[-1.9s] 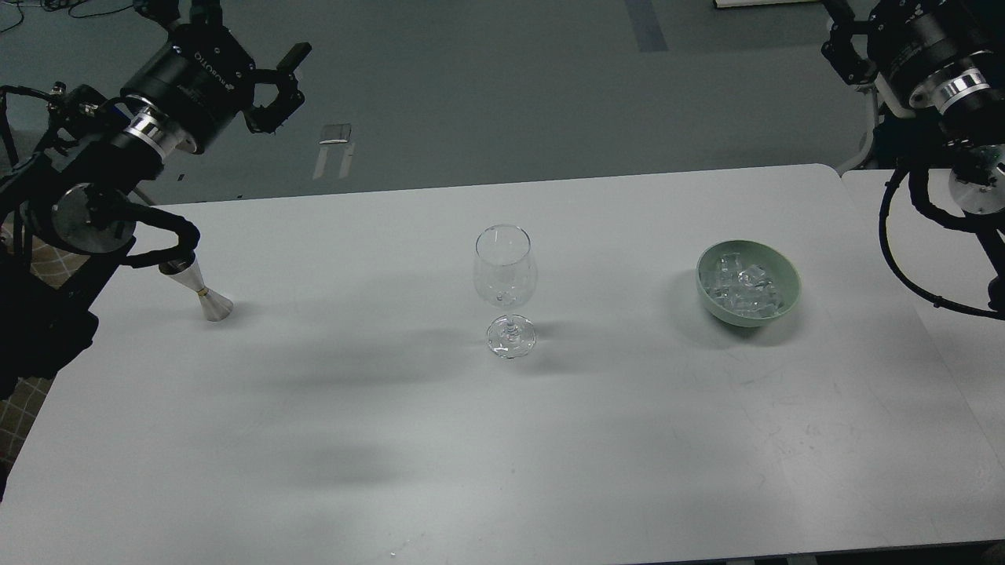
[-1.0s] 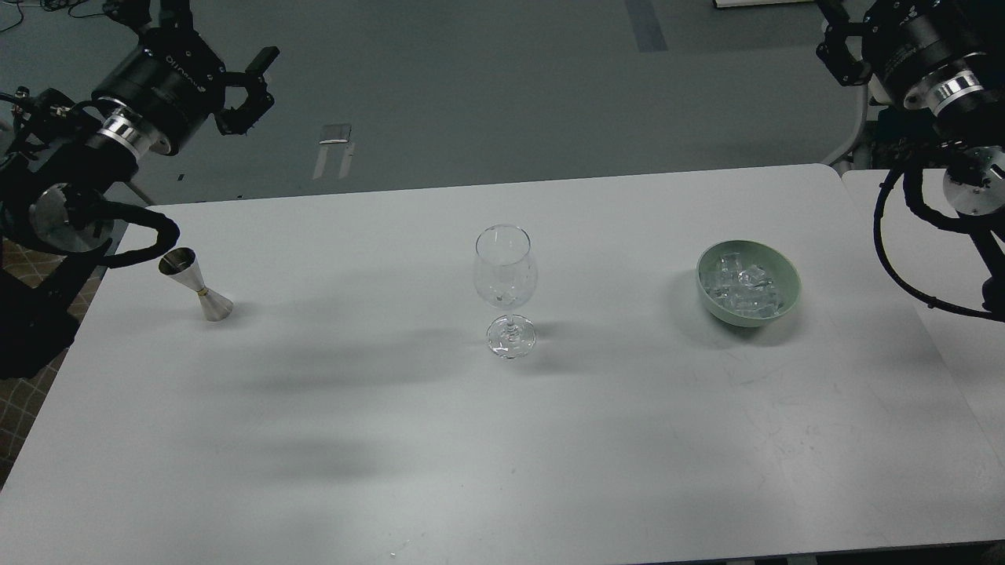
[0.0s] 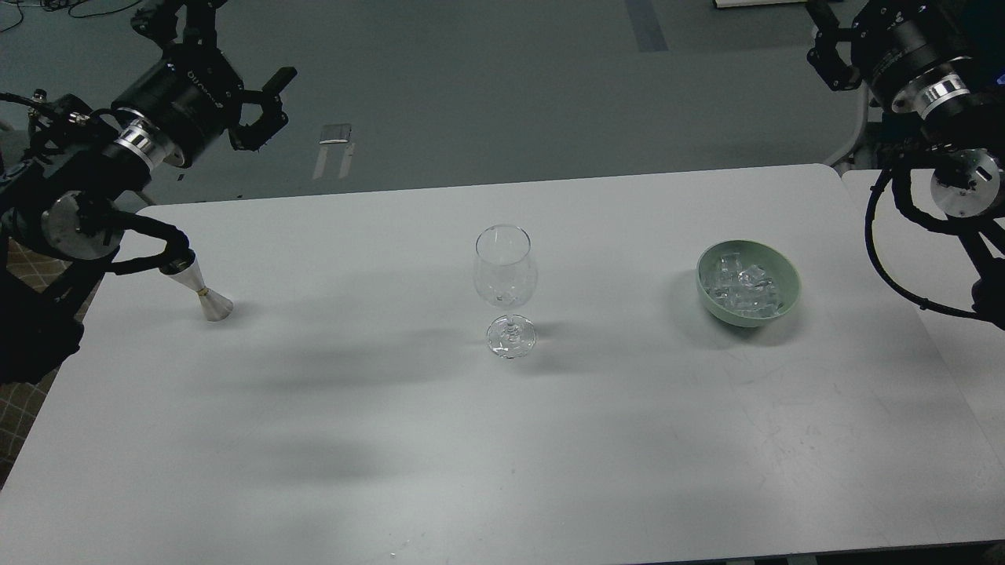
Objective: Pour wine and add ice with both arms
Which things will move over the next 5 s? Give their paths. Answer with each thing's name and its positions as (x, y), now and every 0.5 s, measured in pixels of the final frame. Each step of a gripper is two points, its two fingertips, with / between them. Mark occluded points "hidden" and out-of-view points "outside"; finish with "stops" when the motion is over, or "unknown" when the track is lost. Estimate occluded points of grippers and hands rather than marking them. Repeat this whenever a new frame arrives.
robot's left gripper: outside/(285, 65) (258, 3)/(305, 82) outside/(309, 65) (148, 63)/(232, 117) (45, 244)/(135, 264) (105, 305)/(186, 314) (136, 303)/(208, 305) (146, 297)/(216, 298) (150, 287)/(218, 285) (176, 288)/(242, 286) (158, 292)/(224, 288)
robot's right gripper: outside/(816, 0) outside/(812, 3) outside/(811, 3) outside/(809, 5) outside/(802, 9) outside/(799, 17) outside/(799, 22) outside/(808, 20) stops

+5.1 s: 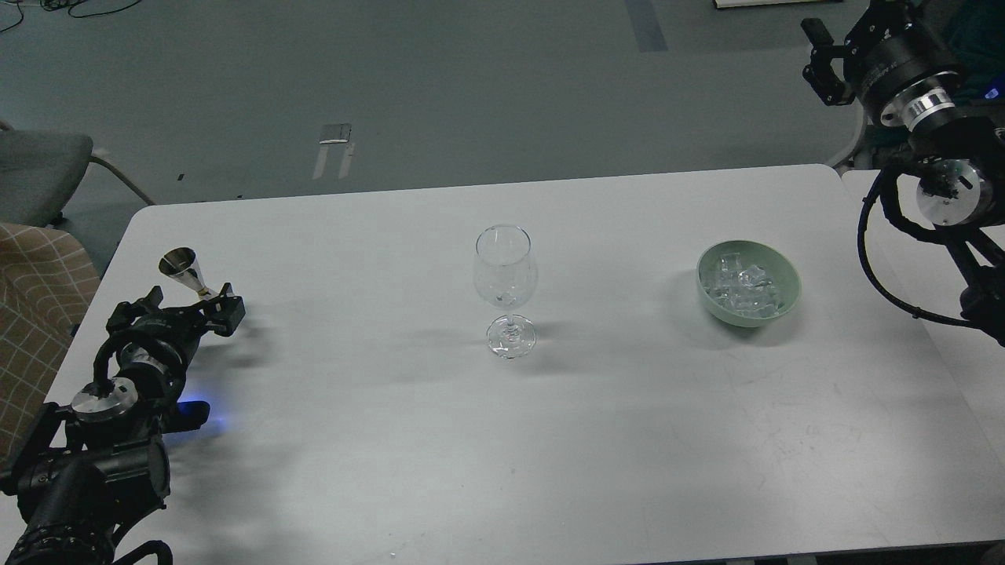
steel jigger: (198, 286) (198, 286) (198, 286) (193, 286) (192, 286) (199, 266) (208, 239) (218, 212) (249, 195) (291, 241) (333, 236)
robot's left gripper: (158, 291)/(224, 287) (158, 283)/(223, 279) (167, 278)/(209, 276) (178, 282)/(210, 280) (182, 275)/(203, 274) (184, 272)/(195, 271) (186, 256)/(186, 256) (219, 203)/(219, 203) (257, 182)/(257, 182) (306, 229)/(306, 229) (348, 227)/(348, 227)

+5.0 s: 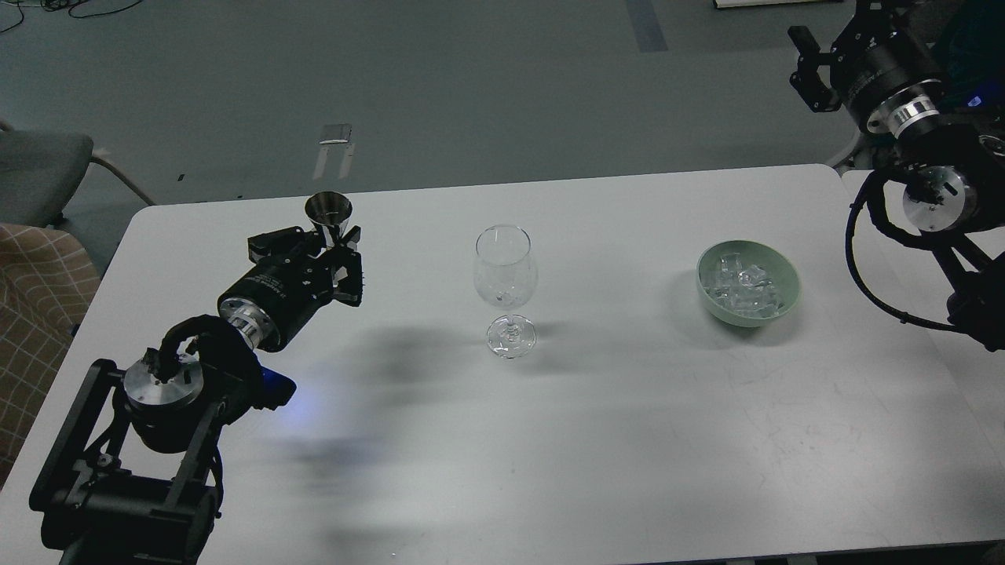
steel jigger: (334, 235) (374, 215) (410, 215) (423, 209) (420, 199) (438, 201) (434, 198) (432, 191) (432, 184) (432, 180) (442, 183)
robot's left gripper: (350, 226)/(350, 226) (399, 207)/(399, 207) (426, 208)/(426, 208) (439, 198)/(439, 198) (433, 185)/(433, 185) (457, 188)/(457, 188) (449, 183)/(449, 183) (448, 176)/(448, 176) (447, 168)/(447, 168) (443, 165)/(443, 165) (459, 168)/(459, 168)

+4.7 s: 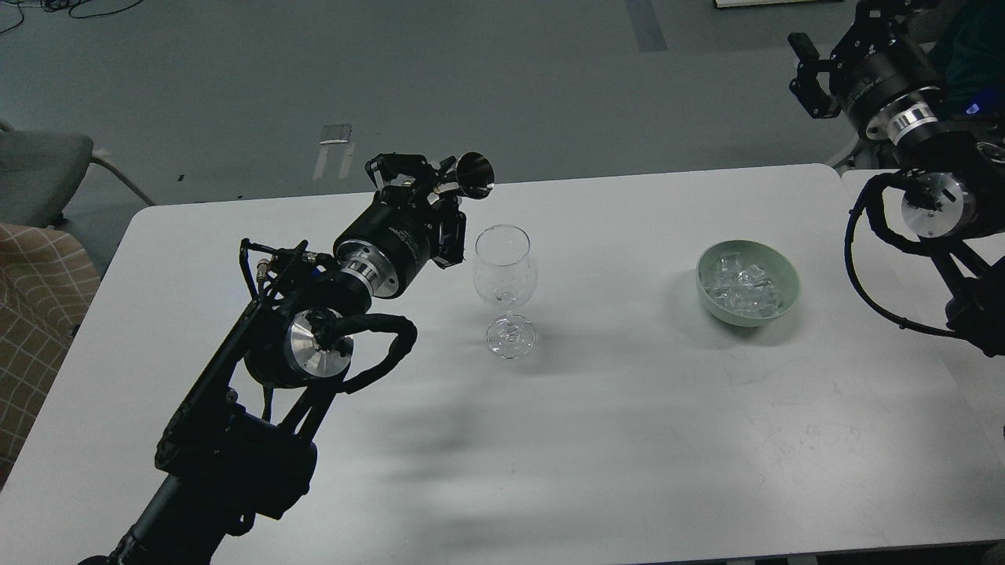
steel jigger: (443, 185) (442, 181) (441, 177) (445, 175) (443, 170) (440, 162) (446, 150) (438, 133) (396, 152) (305, 188) (225, 235)
robot's left gripper: (455, 168)/(455, 168) (453, 164)/(453, 164) (450, 159)/(450, 159) (451, 157)/(451, 157) (446, 149)/(446, 149) (438, 138)/(438, 138) (453, 122)/(453, 122) (443, 102)/(443, 102) (417, 145)/(417, 145) (296, 161)/(296, 161) (230, 241)/(230, 241)

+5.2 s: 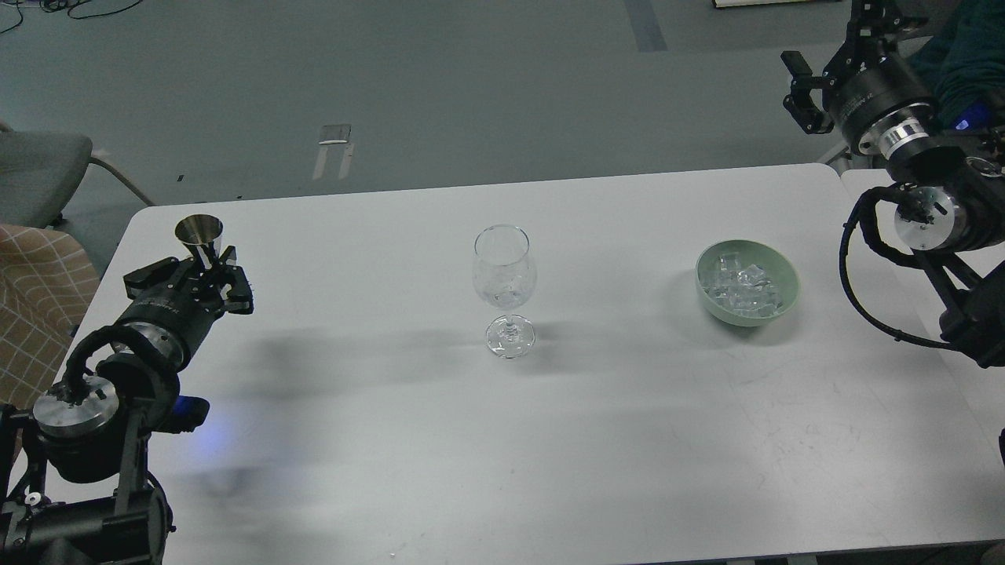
steel jigger: (212, 259) (219, 289) (225, 304) (230, 311) stops
robot's left gripper: (214, 253)/(214, 253) (219, 285)/(230, 286) (216, 290)/(241, 292) (213, 287)/(242, 289) (199, 292)/(255, 296) (186, 293)/(254, 302) (176, 313)/(245, 324) (61, 347)/(143, 366) outside outside outside/(152, 43)

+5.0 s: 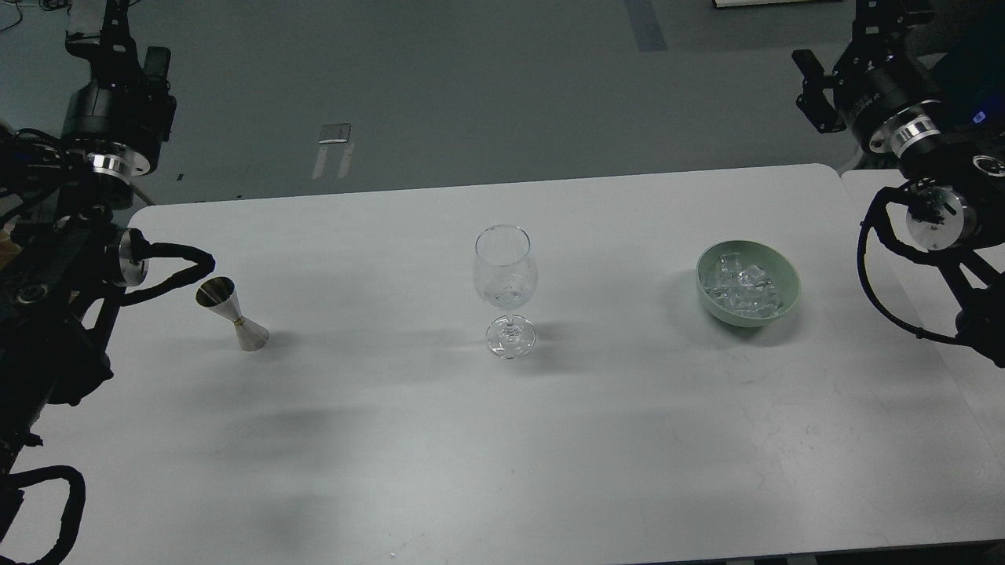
clear ice cube: (752, 276) (752, 276) (752, 276) (752, 276) (752, 276) (752, 276) (752, 276) (752, 276) (752, 276) (750, 274) (768, 253)
robot's left gripper: outside/(152, 44) outside/(155, 49) outside/(165, 51) outside/(186, 45) outside/(204, 47) stops
robot's right gripper: outside/(802, 51) outside/(803, 51) outside/(809, 57) (800, 57)/(831, 92) (783, 215)/(843, 189) (744, 271)/(798, 251) (719, 286)/(769, 266) (720, 288)/(763, 272) (728, 288)/(753, 279) (740, 284)/(740, 284) (761, 259)/(761, 259)

